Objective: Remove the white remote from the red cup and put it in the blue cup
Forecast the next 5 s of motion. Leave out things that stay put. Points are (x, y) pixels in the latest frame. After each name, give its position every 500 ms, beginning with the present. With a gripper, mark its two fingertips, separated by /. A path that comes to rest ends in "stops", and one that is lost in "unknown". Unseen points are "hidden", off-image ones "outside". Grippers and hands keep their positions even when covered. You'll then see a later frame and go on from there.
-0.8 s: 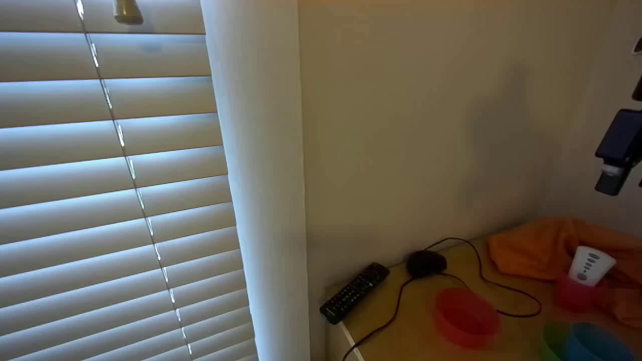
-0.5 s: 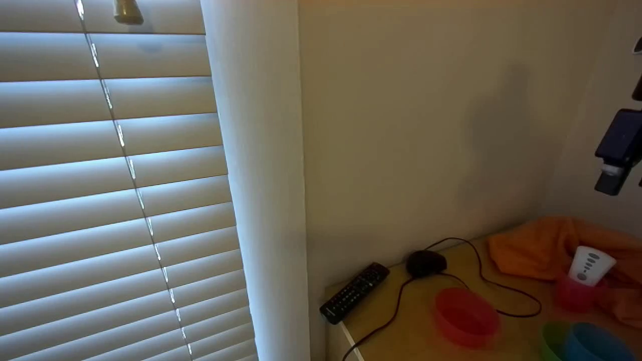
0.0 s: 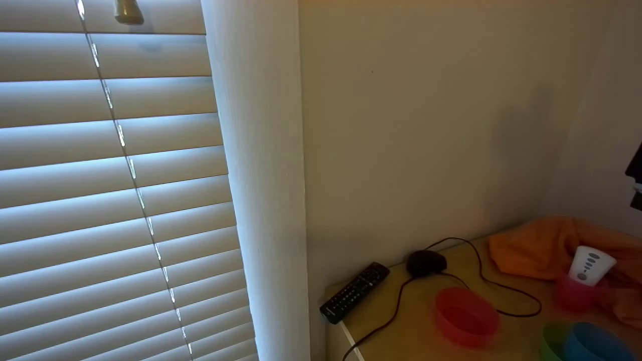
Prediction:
white remote: (585, 276) (585, 276) (585, 276) (585, 276) (585, 276) (585, 276) (585, 276) (584, 275) (583, 270) (601, 249) (613, 239)
gripper: outside/(641, 209) outside outside/(630, 255) outside/(613, 245) outside/(620, 253) (633, 248)/(620, 254) (620, 254)/(615, 261) (613, 265)/(609, 270) (605, 260)/(603, 263) (625, 237)/(624, 241) (641, 218)/outside

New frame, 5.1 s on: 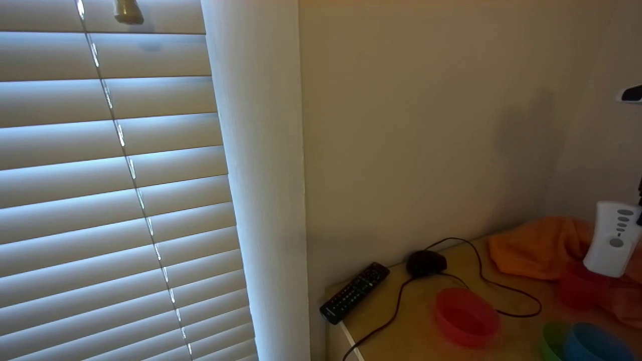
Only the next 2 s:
white remote: (614, 239) (619, 289) (598, 291) (598, 313) (597, 330)
gripper: (641, 221)/outside outside (626, 276)/(628, 281) (625, 296)/(625, 301) (622, 312)/(622, 318)

